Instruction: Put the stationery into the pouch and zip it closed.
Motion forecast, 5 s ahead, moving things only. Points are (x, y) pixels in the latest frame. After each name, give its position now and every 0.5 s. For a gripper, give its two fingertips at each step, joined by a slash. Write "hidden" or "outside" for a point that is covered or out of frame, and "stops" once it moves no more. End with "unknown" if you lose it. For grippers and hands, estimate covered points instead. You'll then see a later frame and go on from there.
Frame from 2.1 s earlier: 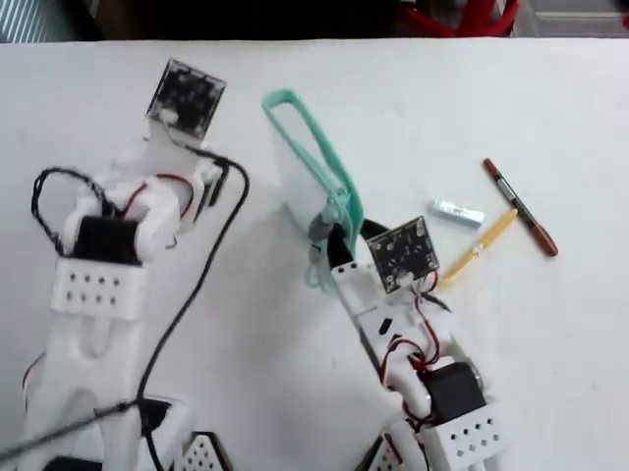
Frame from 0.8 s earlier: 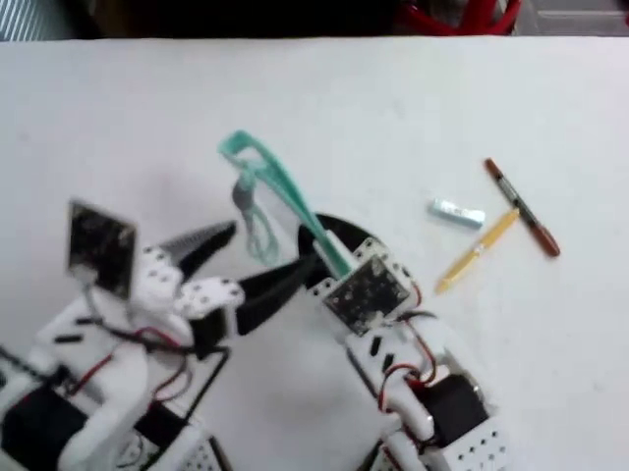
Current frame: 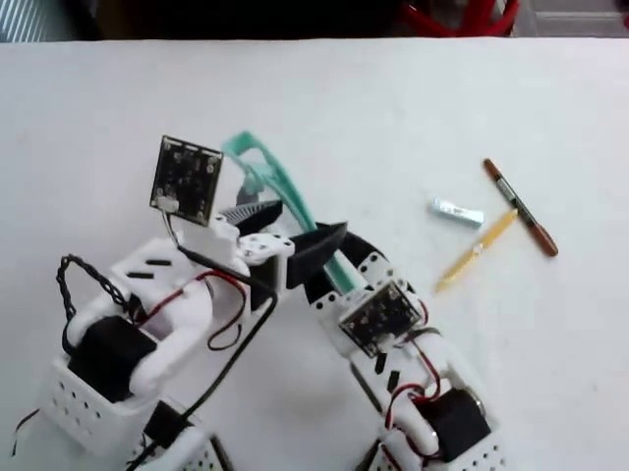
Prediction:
clear pouch with teal zipper: (295, 222) (310, 226) (306, 231) (307, 236) (318, 239) (320, 222) (293, 197) (268, 180) (258, 197) (254, 205) (255, 206)
left gripper: (282, 203)/(347, 225) (301, 203)/(330, 214) (296, 208)/(324, 221) (291, 213)/(320, 225) (298, 214)/(312, 219) (290, 161)/(304, 165) (266, 173)/(281, 178) (244, 190)/(260, 194) (224, 220)/(243, 224) (216, 232)/(236, 235) (216, 232)/(237, 235)
right gripper: (299, 235)/(316, 224) (307, 238)/(324, 228) (304, 247)/(322, 237) (299, 251)/(317, 241) (299, 250)/(316, 239) (314, 258)/(391, 205) (395, 221)/(470, 186) (459, 195)/(526, 174) (452, 213)/(485, 188) (451, 219)/(464, 199) (448, 185)/(459, 170)

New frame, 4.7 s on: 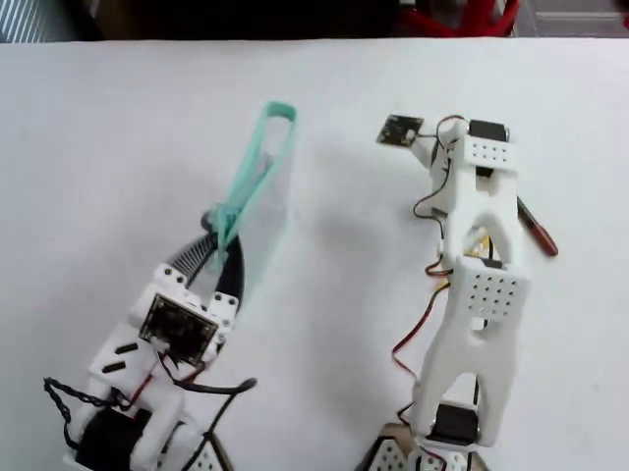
clear pouch with teal zipper: (255, 206) (254, 206) (254, 206) (253, 205) (251, 198) (248, 191) stops
small light blue eraser: hidden hidden (314, 110) (244, 100) hidden hidden hidden hidden hidden hidden hidden
brown and black marker: (521, 207) (521, 207) (521, 207) (521, 207) (521, 207) (521, 207) hidden hidden (521, 207) (524, 179) (472, 100)
yellow pen: (478, 249) (478, 249) hidden (478, 249) (478, 249) (478, 249) (478, 249) (477, 250) (475, 252) (465, 255) (460, 256)
left gripper: (216, 232)/(237, 235) (216, 232)/(237, 235) (217, 232)/(237, 234) (218, 232)/(241, 235) (214, 232)/(254, 240) (211, 232)/(266, 246) stops
right gripper: (452, 218)/(461, 202) (418, 160)/(433, 144) (287, 103)/(316, 82) (222, 95)/(250, 78) (239, 103)/(274, 85) (256, 110)/(298, 93) (421, 145)/(465, 130) (504, 179)/(540, 165) (509, 207)/(531, 194) (515, 180)/(528, 171) (456, 98)/(476, 89)

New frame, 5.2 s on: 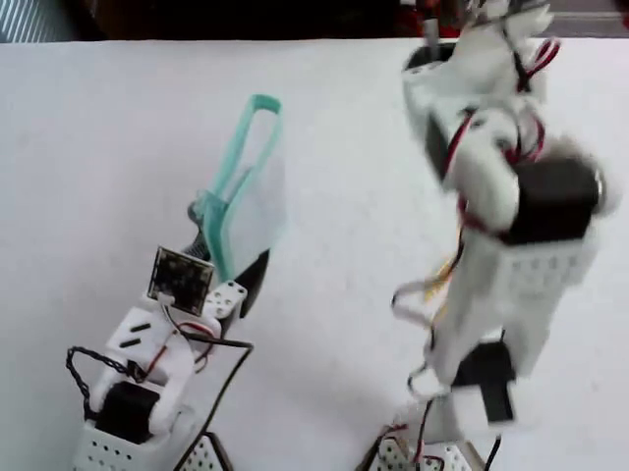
brown and black marker: (436, 57) (212, 88) hidden hidden hidden hidden hidden hidden hidden hidden hidden
yellow pen: (460, 256) (460, 256) (460, 256) (460, 256) (460, 256) (460, 256) (460, 256) (462, 255) (441, 196) (349, 109) (259, 67)
right gripper: (416, 52)/(440, 43) (200, 93)/(222, 79) (222, 105)/(254, 89) (243, 116)/(285, 100) (276, 134)/(325, 118) (352, 175)/(398, 164) (428, 216)/(470, 210) (464, 232)/(489, 231) (437, 178)/(454, 177) (334, 92)/(358, 83) (239, 40)/(266, 28)

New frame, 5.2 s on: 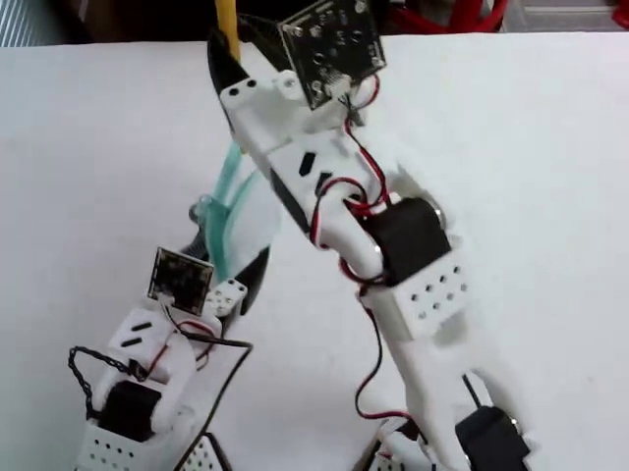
clear pouch with teal zipper: (246, 188) (245, 188) (242, 186) (241, 185) (247, 188) (256, 192) (265, 198) (294, 216) (281, 204) (268, 191) (267, 190)
yellow pen: (232, 61) (254, 130) hidden hidden hidden hidden hidden hidden hidden hidden hidden
left gripper: (213, 230)/(268, 245) (204, 225)/(261, 240) (199, 224)/(256, 238) (199, 224)/(255, 238) (204, 225)/(258, 240) (210, 226)/(261, 242) (215, 231)/(264, 246) (236, 241)/(277, 257) (234, 229)/(275, 248) (232, 218)/(273, 238) (222, 214)/(267, 234)
right gripper: (213, 27)/(240, 17) (237, 100)/(264, 79) (228, 157)/(270, 110) (190, 191)/(225, 126) (185, 212)/(209, 156) (203, 224)/(226, 188) (217, 223)/(229, 206) (237, 236)/(247, 223) (217, 187)/(231, 173) (197, 139)/(215, 124) (178, 149)/(198, 134)

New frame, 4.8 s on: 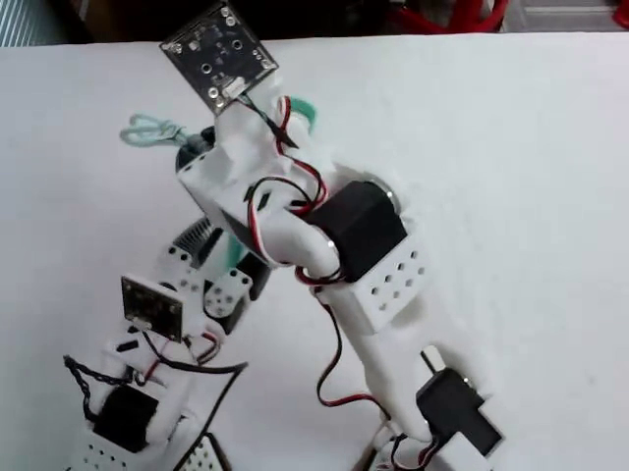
clear pouch with teal zipper: (269, 190) (262, 190) (268, 178) (295, 199) (302, 232) (303, 238) (303, 240) (303, 240) (301, 240) (292, 218) (285, 208)
left gripper: (225, 215)/(275, 240) (218, 214)/(255, 225) (228, 206)/(253, 206) (256, 229)/(281, 232) (295, 254)/(314, 263) (301, 269)/(320, 281) (301, 276)/(320, 290) (306, 275)/(323, 291) (307, 277)/(322, 292) (282, 241)/(297, 251) (255, 228)/(273, 235)
right gripper: (182, 146)/(201, 132) (171, 154)/(192, 138) (288, 23)/(304, 18) (270, 127)/(287, 115) (269, 214)/(291, 193) (274, 245)/(298, 223) (260, 266)/(287, 241) (274, 264)/(289, 251) (274, 261)/(287, 250) (282, 199)/(292, 188) (275, 150)/(289, 140)

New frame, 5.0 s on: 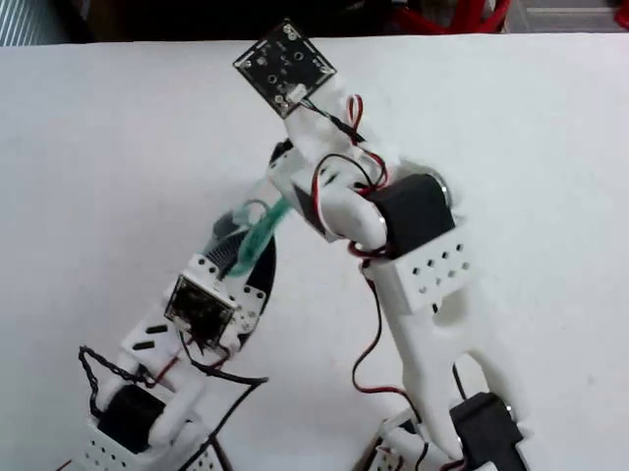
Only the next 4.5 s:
clear pouch with teal zipper: (285, 208) (295, 221) (297, 233) (297, 232) (291, 220) (283, 212) (294, 234) (298, 240) stops
yellow pen: hidden hidden hidden (279, 228) (273, 222) (265, 214) hidden hidden hidden (284, 232)
left gripper: (255, 228)/(273, 235) (293, 255)/(308, 266) (301, 268)/(315, 283) (302, 265)/(314, 280) (286, 247)/(298, 259) (264, 237)/(282, 246) (298, 270)/(312, 286) (308, 279)/(320, 297) stops
right gripper: (275, 150)/(289, 140) (261, 241)/(281, 224) (271, 254)/(287, 240) (276, 246)/(289, 234) (303, 201)/(316, 190) (330, 175)/(345, 165) (286, 244)/(304, 230) (288, 249)/(307, 234) (305, 232)/(324, 217) (321, 215)/(341, 200)

